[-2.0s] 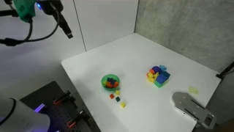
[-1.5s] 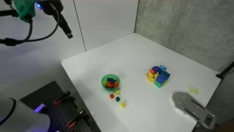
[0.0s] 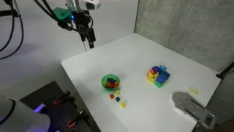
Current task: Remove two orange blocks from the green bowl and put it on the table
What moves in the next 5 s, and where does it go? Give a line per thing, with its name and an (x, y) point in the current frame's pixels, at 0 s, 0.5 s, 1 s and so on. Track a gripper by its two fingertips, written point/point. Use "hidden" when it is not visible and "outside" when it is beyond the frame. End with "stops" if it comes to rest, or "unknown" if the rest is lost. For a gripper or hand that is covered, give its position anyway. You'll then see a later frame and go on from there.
gripper: (92, 48)/(84, 42) (102, 55)/(94, 50) (108, 60)/(100, 55) (109, 65)/(103, 60) (110, 65)/(103, 59) (112, 73)/(107, 66) (112, 80)/(109, 71) (114, 84)/(112, 75) (114, 85)/(113, 76) (114, 86)/(113, 77) (115, 87)/(113, 78)

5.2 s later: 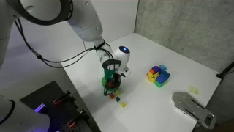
orange block: hidden hidden hidden hidden hidden hidden (117, 85) (119, 94) (122, 103) (123, 108) (123, 109)
gripper: (115, 87)/(113, 79) (116, 87)/(115, 79) (116, 88)/(116, 80) (116, 88)/(116, 81) (116, 87)/(116, 83) (117, 84)/(116, 79) (116, 80)/(115, 76) (119, 91)/(119, 86) (122, 104)/(122, 97) (123, 109)/(123, 102) (123, 108)/(123, 102)

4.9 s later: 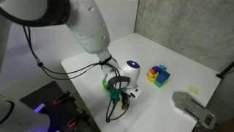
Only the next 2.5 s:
orange block: (123, 109) (123, 110) (121, 113) stops
gripper: (123, 109)/(122, 102) (123, 108)/(122, 101) (124, 105)/(122, 95) (123, 95)/(120, 85) (117, 84)/(112, 76) (109, 67)/(103, 59)

